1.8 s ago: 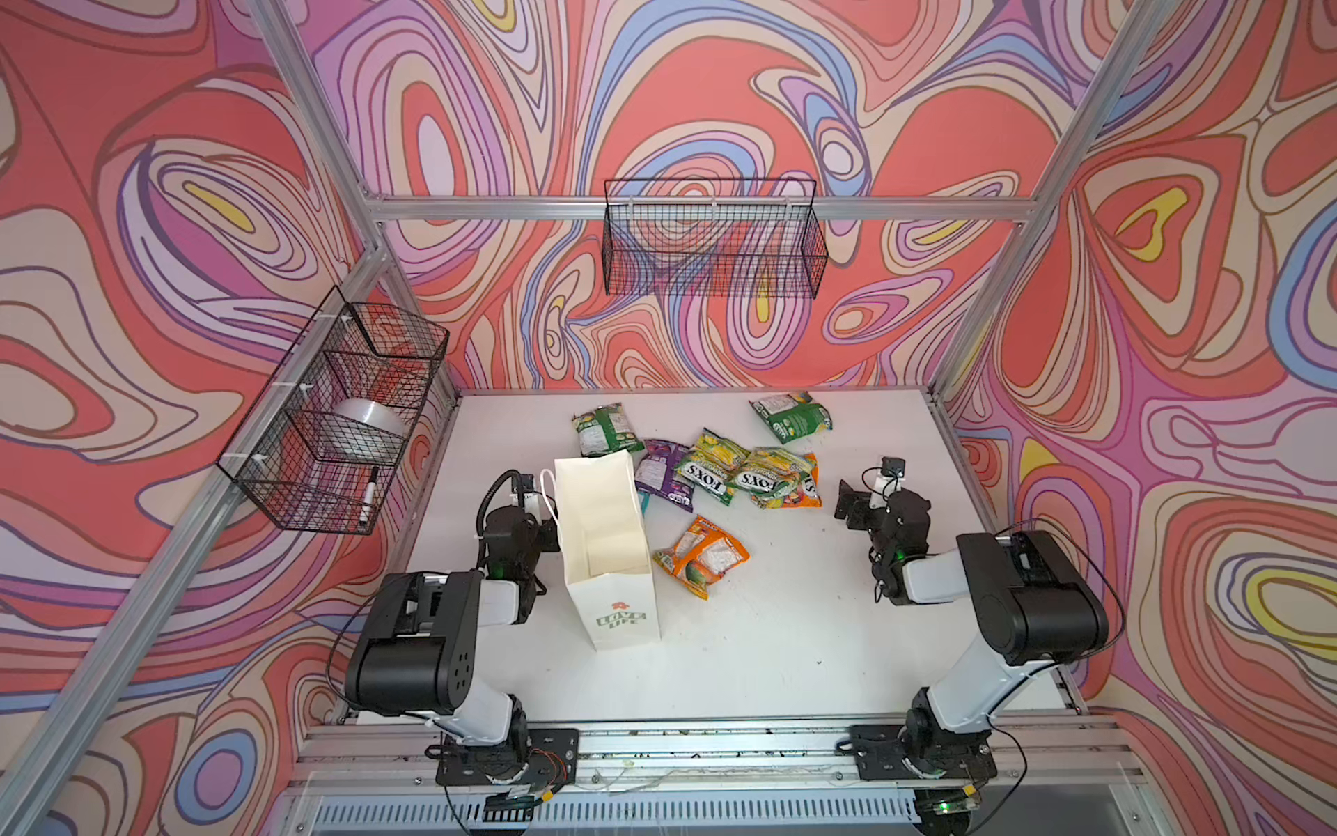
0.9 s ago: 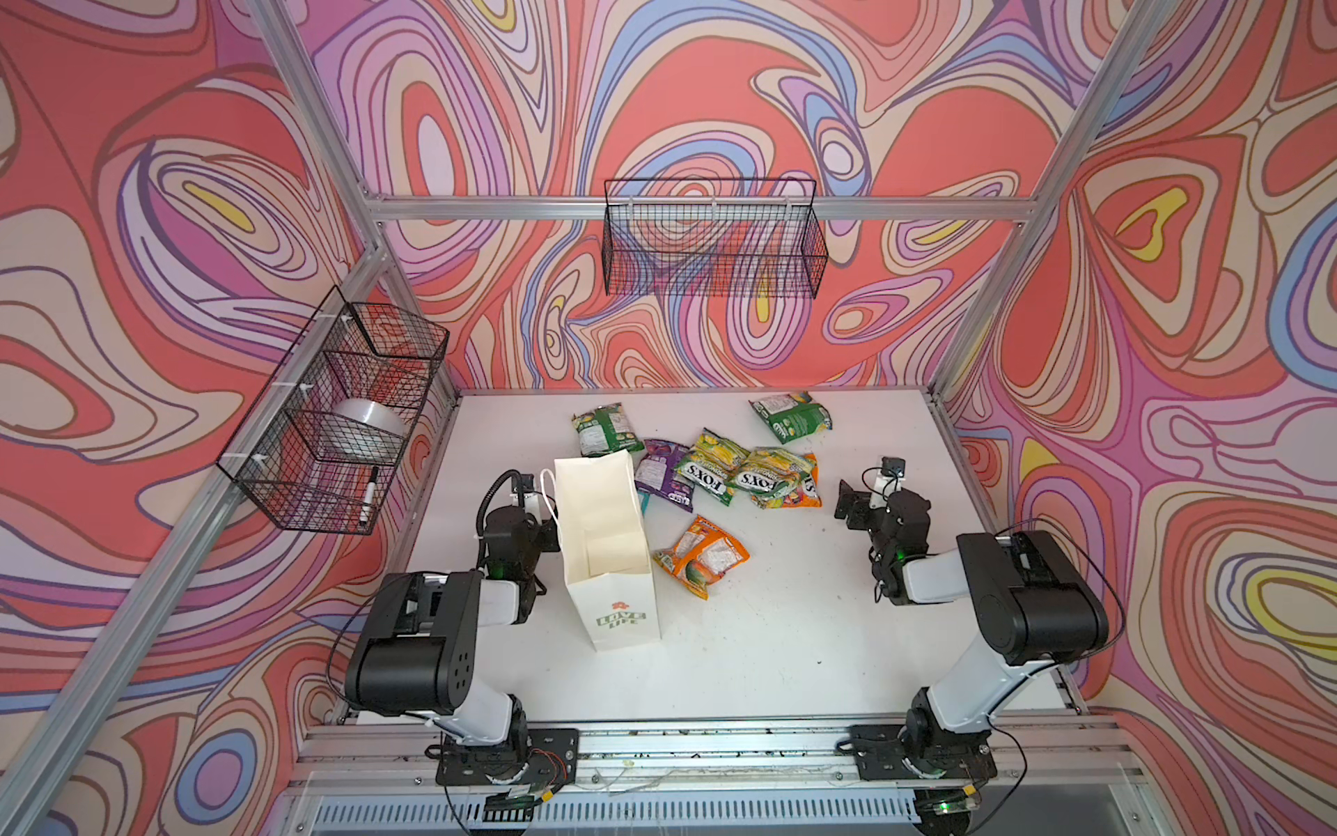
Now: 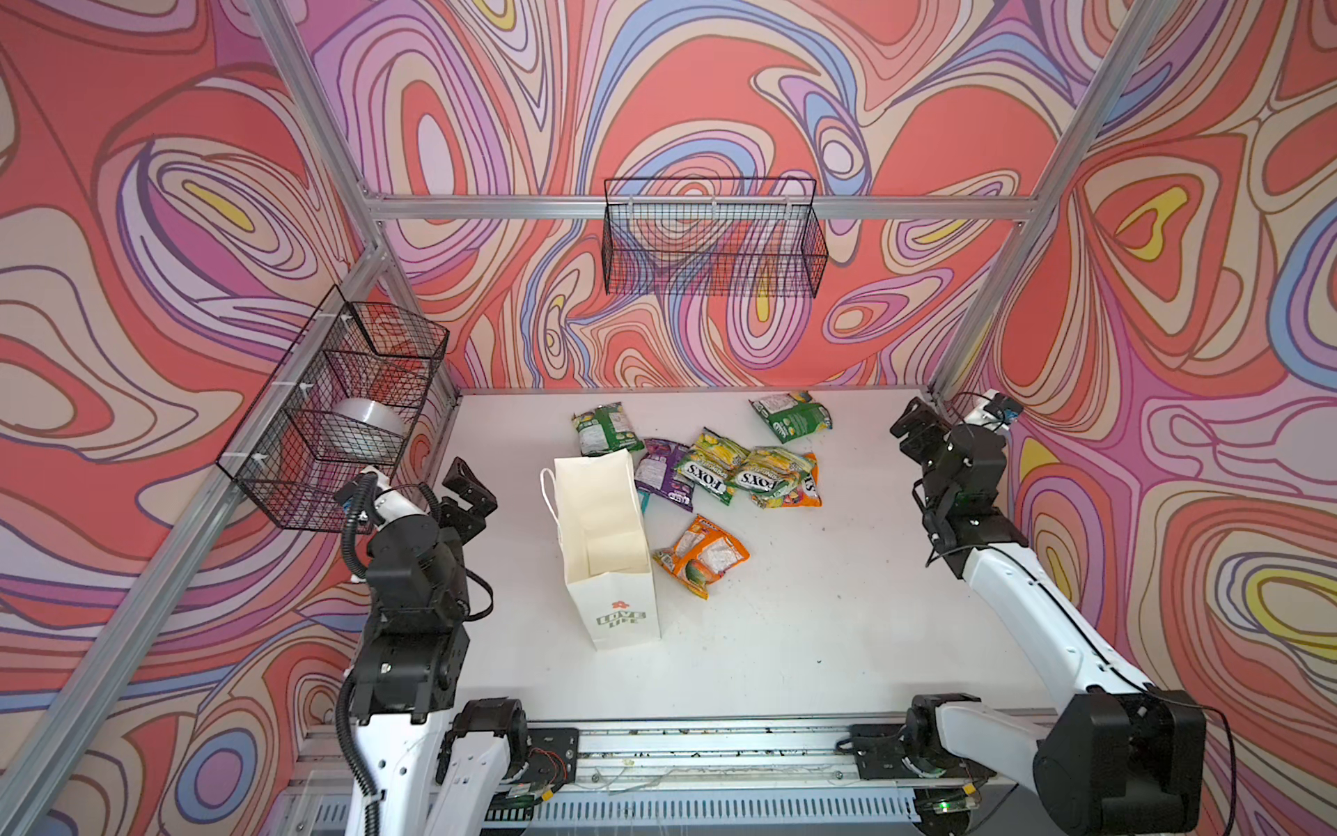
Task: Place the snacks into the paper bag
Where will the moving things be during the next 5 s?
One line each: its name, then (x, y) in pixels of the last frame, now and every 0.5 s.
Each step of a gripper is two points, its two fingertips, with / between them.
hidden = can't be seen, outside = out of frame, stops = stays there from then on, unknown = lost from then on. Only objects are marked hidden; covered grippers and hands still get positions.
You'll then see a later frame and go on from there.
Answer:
robot's left gripper: (406, 505)/(460, 463) (458, 546)/(521, 516) (526, 555)/(592, 544) (531, 521)/(562, 516) (548, 521)/(550, 521) (555, 500)/(556, 499) (561, 504)/(562, 504) stops
robot's right gripper: (914, 401)/(957, 432) (881, 420)/(918, 452) (863, 430)/(898, 460) (856, 440)/(892, 469) (855, 448)/(892, 477) (827, 470)/(864, 495) (820, 460)/(855, 486) (810, 426)/(844, 450) (802, 417)/(836, 436) (809, 419)/(839, 434) (828, 440)/(834, 443)

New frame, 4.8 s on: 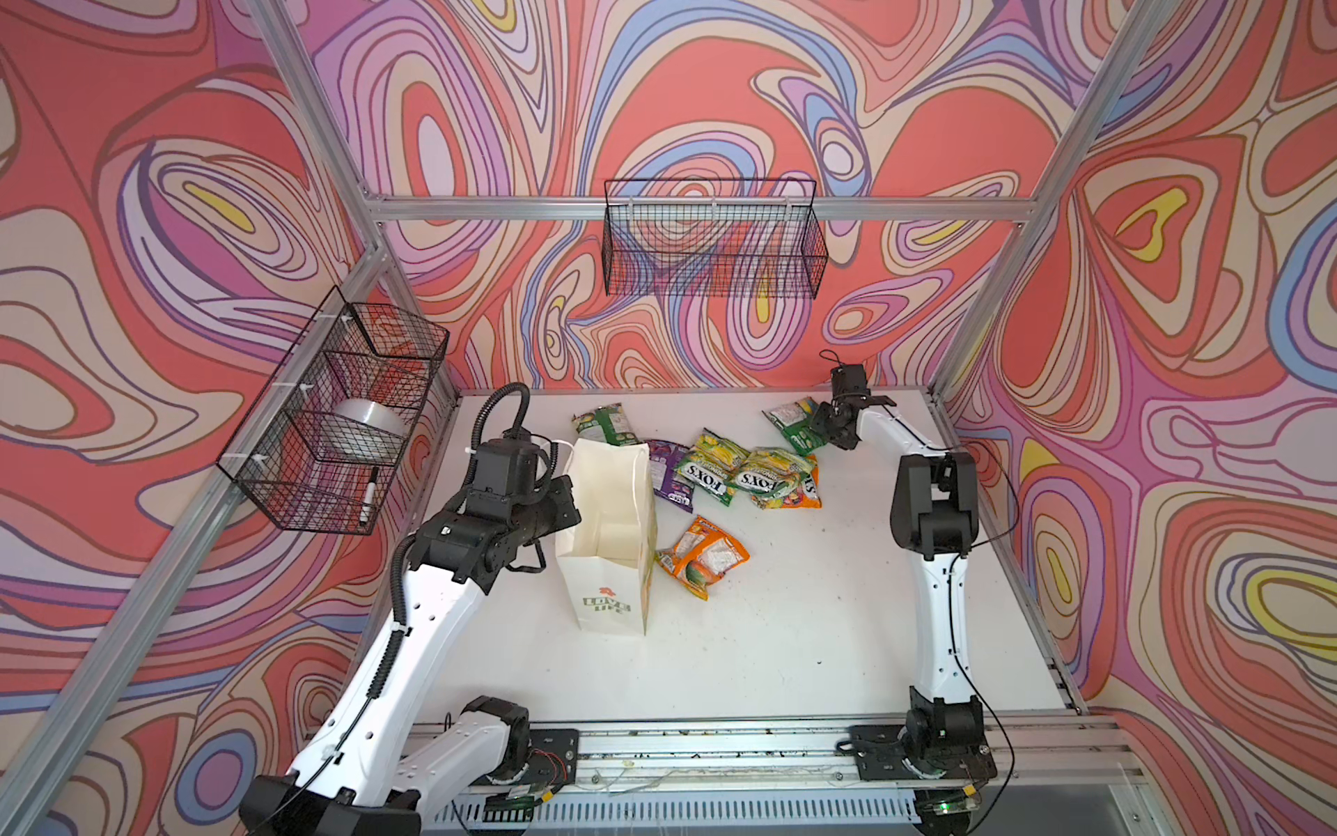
green snack packet: (798, 424) (814, 443) (828, 458) (838, 466) (837, 466) (833, 463) (845, 465) (843, 456) (785, 416) (658, 415) (631, 402)
robot's left gripper: (569, 498)/(570, 497) (566, 497)/(567, 497) (567, 497)/(568, 497) (567, 497)/(568, 497) (568, 497)/(569, 497) (567, 497)/(568, 497) (568, 495)/(569, 495) (568, 492)/(569, 492) (571, 492)/(572, 492) (556, 492)/(557, 492) (537, 516)/(539, 515)
robot's right gripper: (819, 430)/(834, 437) (841, 459)/(841, 459) (860, 457)/(861, 457) (861, 451)/(901, 476) (851, 463)/(888, 486) (852, 472)/(861, 478) (866, 467)/(866, 467) (878, 449)/(878, 449) (815, 399)/(815, 399) (691, 391)/(691, 391) (658, 374)/(658, 374)

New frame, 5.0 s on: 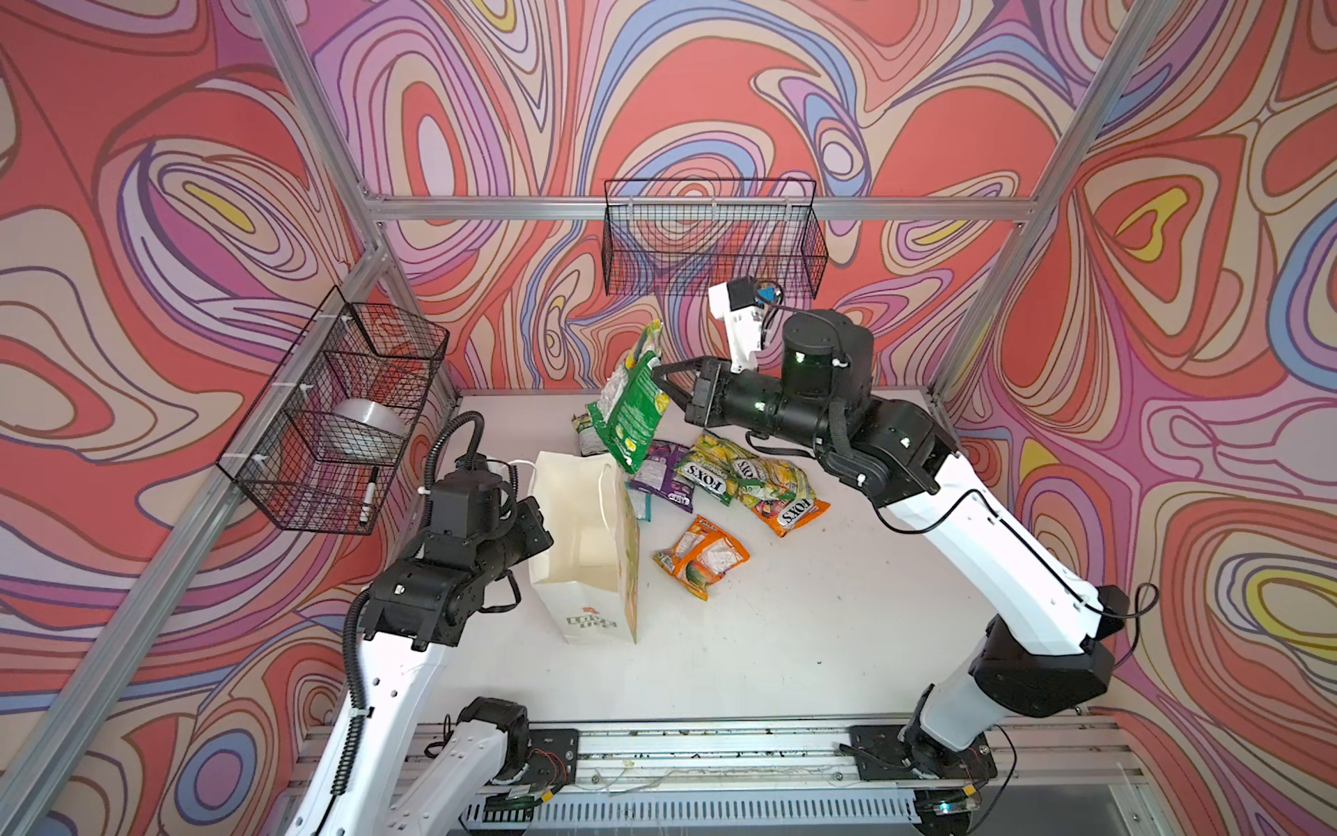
green snack packet: (629, 401) (610, 452) (594, 501) (587, 538) stops
robot's right gripper: (654, 373)/(654, 373) (596, 425)/(596, 425) (586, 469)/(586, 469) (575, 500)/(585, 498) (557, 506)/(595, 492) (683, 428)/(739, 415) (769, 452)/(815, 466) (801, 467)/(834, 495) (802, 475)/(828, 506) (794, 472)/(815, 500) (796, 473)/(805, 485)

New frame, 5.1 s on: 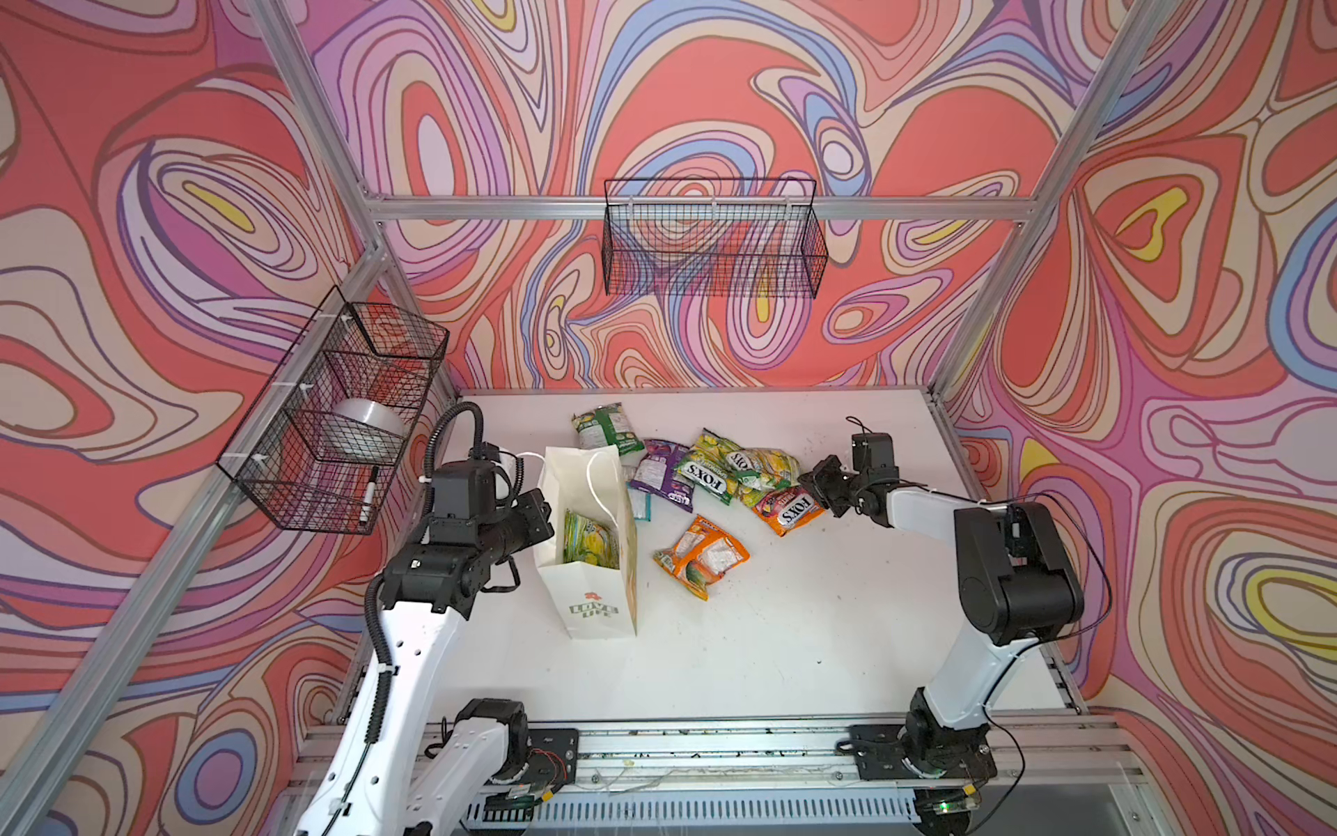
green and yellow Fox's packet: (760, 470) (777, 470) (781, 482) (779, 496) (770, 513) (760, 530) (756, 532) (756, 531) (763, 520) (746, 461) (671, 410)
robot's right gripper: (799, 478)/(802, 483) (813, 469)/(813, 469) (815, 460)/(815, 460) (783, 458)/(783, 458) (763, 470)/(799, 495) (766, 517)/(808, 542) (760, 527)/(796, 549) (770, 531)/(779, 537) (780, 522)/(783, 524) (773, 460)/(776, 462) (681, 370)/(685, 370)

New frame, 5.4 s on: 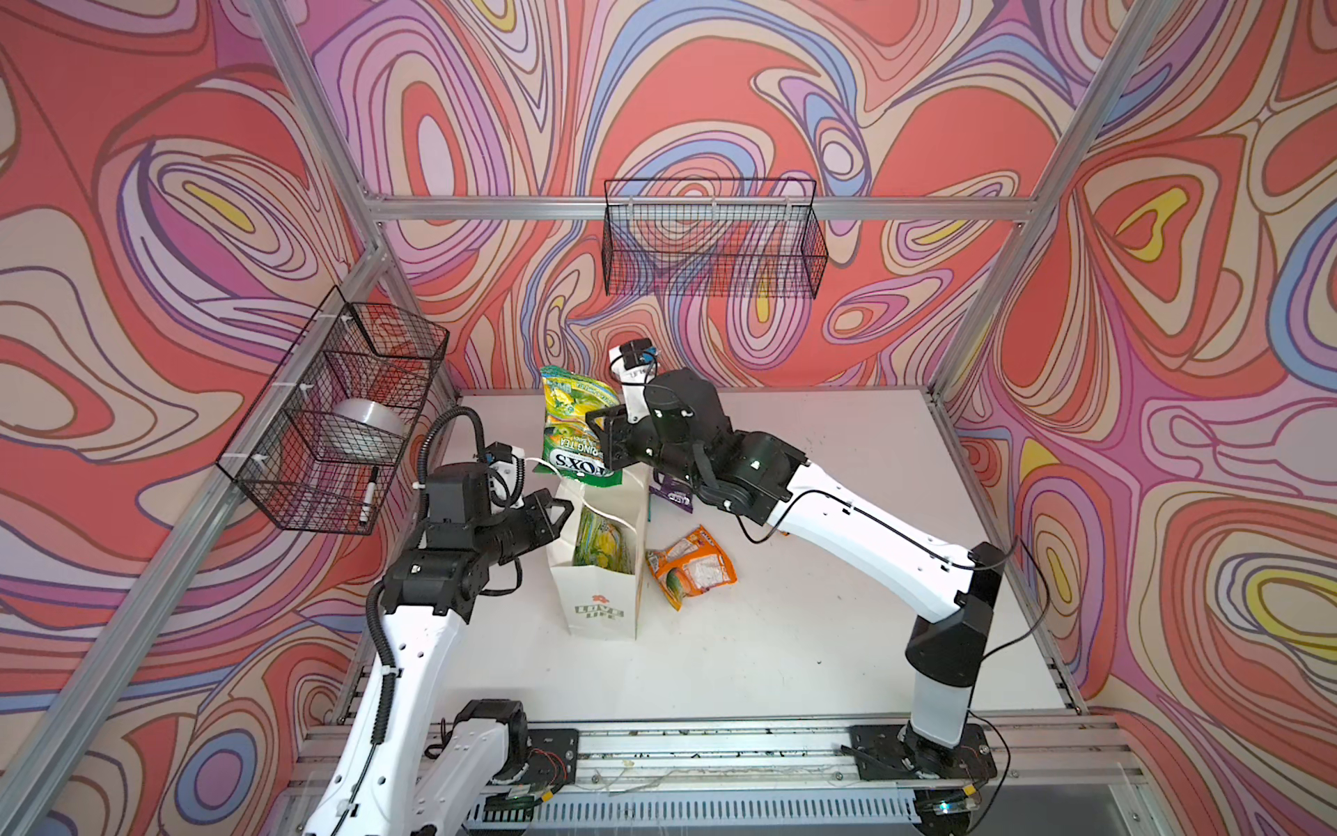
green and yellow Fox's packet: (583, 426) (592, 407) (598, 382) (610, 435) (610, 455) (603, 476) (602, 509) (606, 526) (607, 541) stops
robot's right gripper: (590, 415)/(595, 414) (603, 392)/(608, 391) (607, 366)/(612, 365) (623, 421)/(628, 420) (622, 447)/(627, 446) (610, 458)/(615, 457) (602, 486)/(614, 481) (585, 491)/(620, 475) (604, 464)/(661, 438) (740, 445)/(796, 446) (730, 558)/(770, 569)

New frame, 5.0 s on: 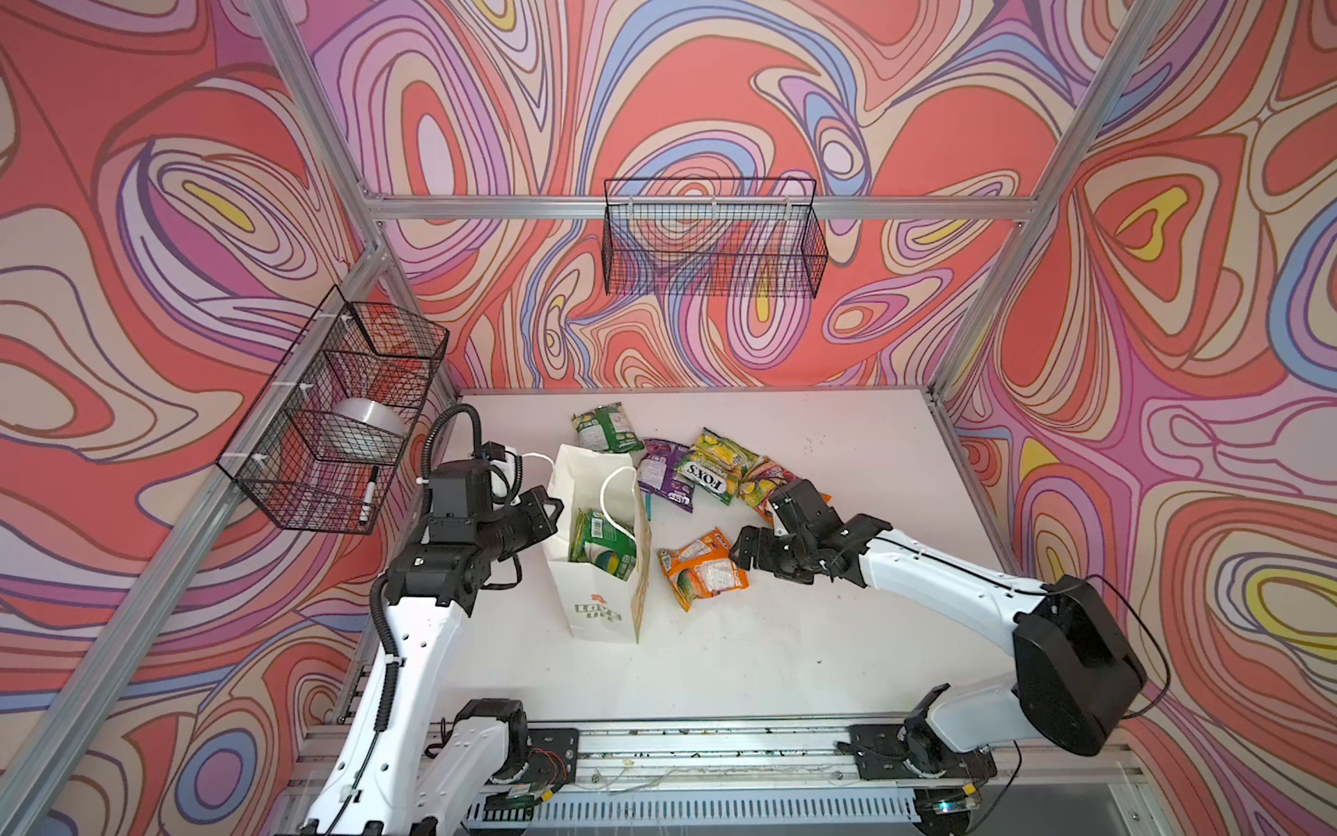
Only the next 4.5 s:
orange snack packet: (702, 568) (702, 568) (699, 567) (704, 556) (725, 533) (733, 488) (725, 435) (659, 412) (616, 442) (607, 479)
robot's right gripper: (731, 555)/(773, 565) (723, 571)/(747, 579) (727, 575)/(732, 577) (727, 563)/(727, 563) (734, 528)/(734, 528) (747, 484)/(747, 484) (739, 416)/(739, 416) (680, 379)/(680, 379) (614, 406)/(614, 406) (612, 450)/(612, 450)

